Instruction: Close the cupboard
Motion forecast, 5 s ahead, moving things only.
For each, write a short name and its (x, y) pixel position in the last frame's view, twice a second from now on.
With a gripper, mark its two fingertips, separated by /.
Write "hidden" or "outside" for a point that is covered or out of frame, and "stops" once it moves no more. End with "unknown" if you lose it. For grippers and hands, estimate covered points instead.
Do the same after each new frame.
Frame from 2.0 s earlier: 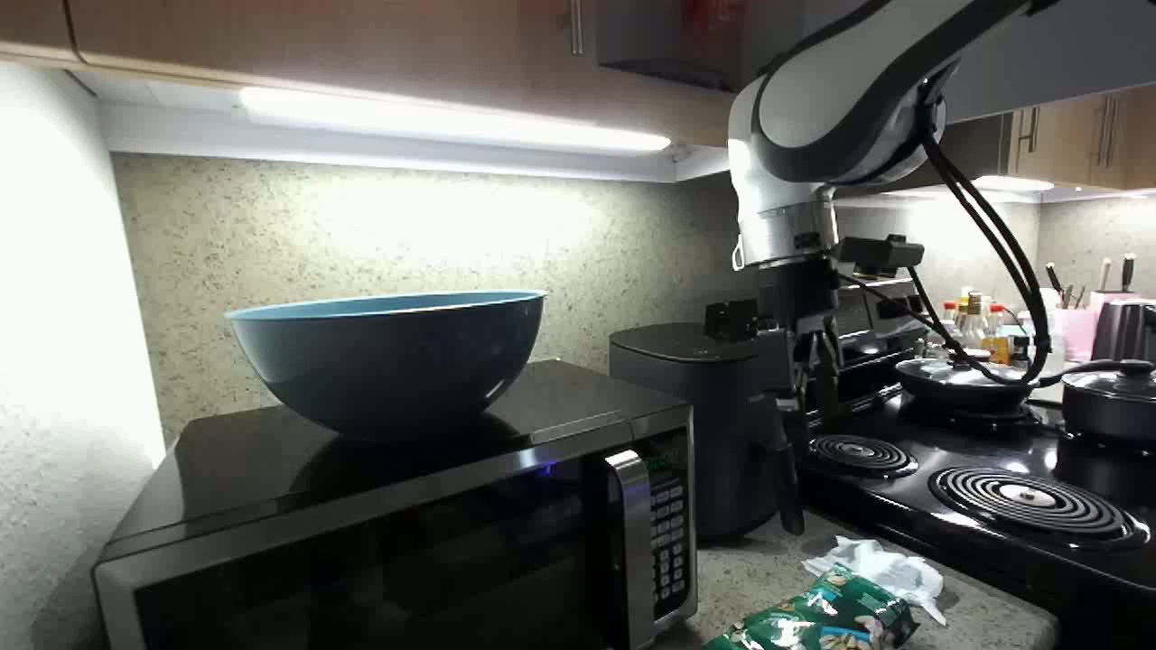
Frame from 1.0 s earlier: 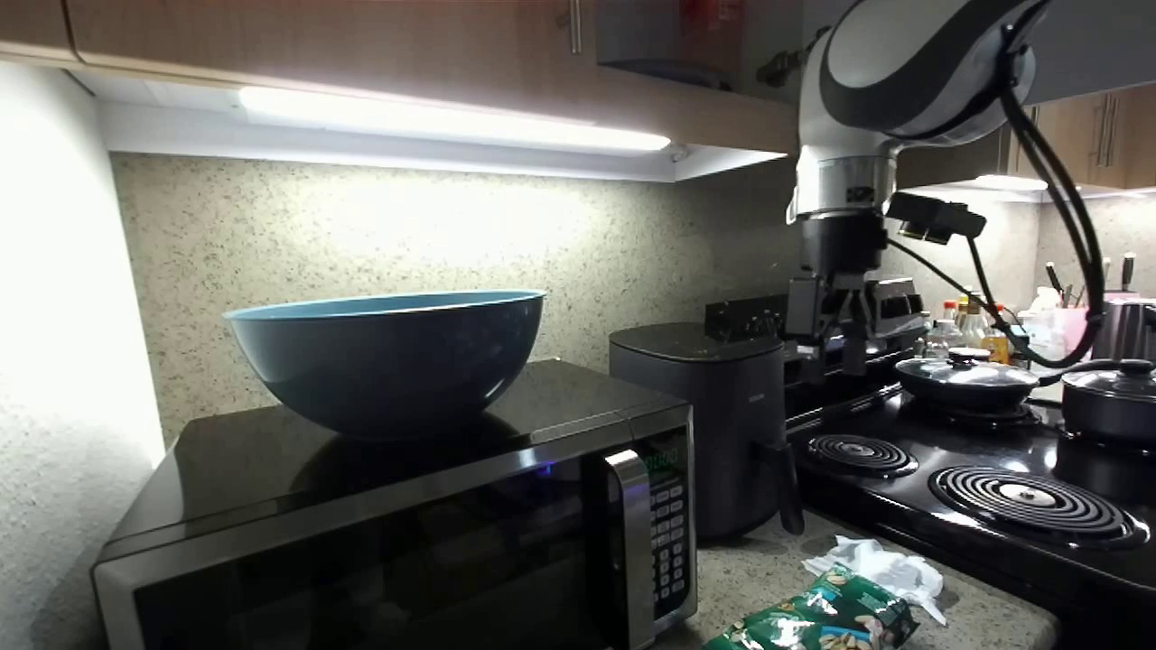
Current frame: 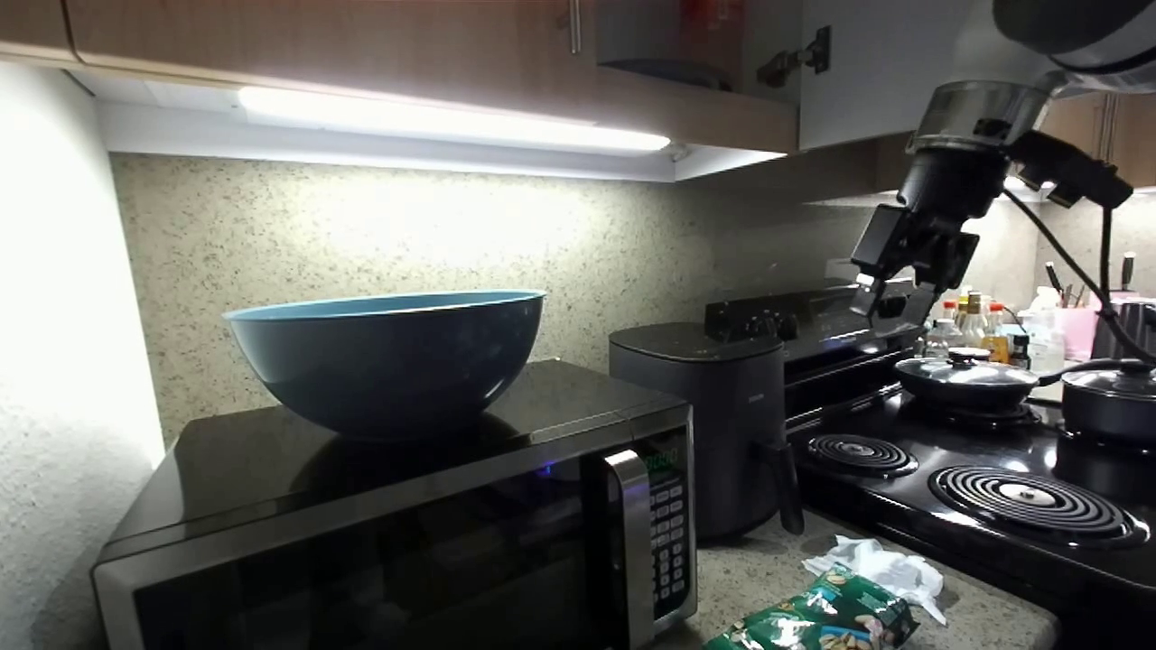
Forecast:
robot gripper: (862, 311)/(909, 327) (937, 227)/(990, 256) (976, 191)/(1033, 227) (1018, 168)/(1077, 214) (1073, 139)/(1136, 199) (1124, 58)/(1154, 121) outside outside outside outside outside

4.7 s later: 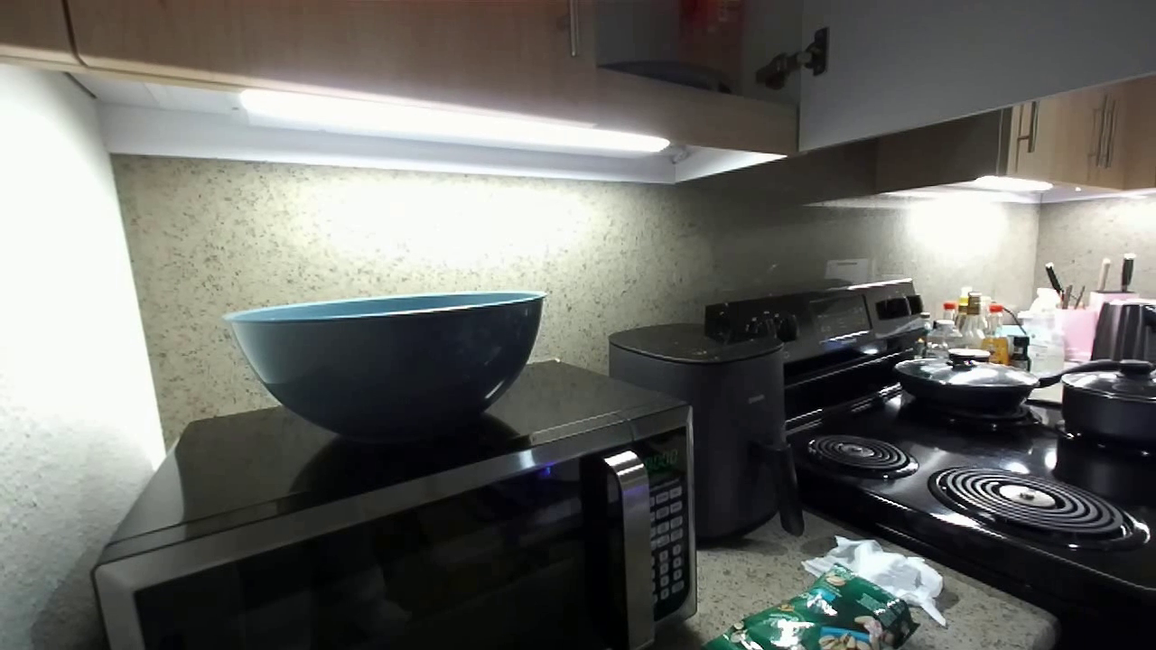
wooden cupboard door: (961, 58) (942, 54) (925, 51) (928, 51) (930, 51) (933, 51) (939, 52) (939, 52) (923, 51) (908, 51) (895, 51)

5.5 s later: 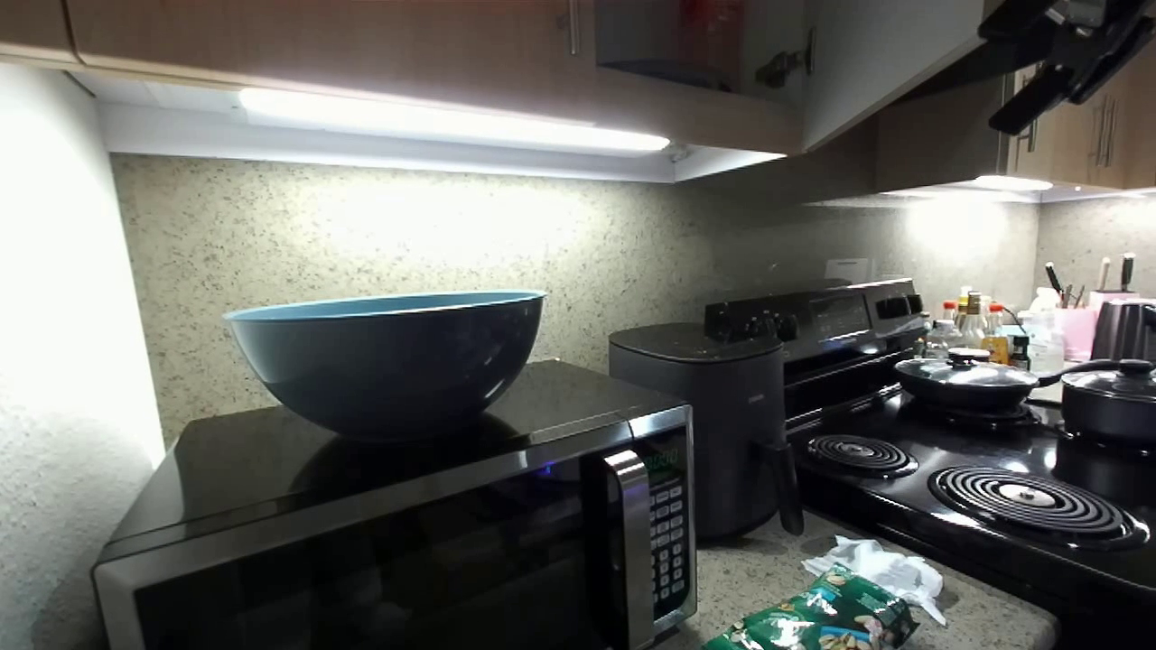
wooden cupboard door: (883, 51) (883, 51) (871, 52) (856, 54) (815, 60) (769, 62) (750, 64) (724, 67) stops
robot gripper: (986, 31)/(1001, 126) (1046, 0)/(1069, 36) outside outside outside (768, 0)/(762, 43) (777, 0)/(771, 25) outside outside outside outside

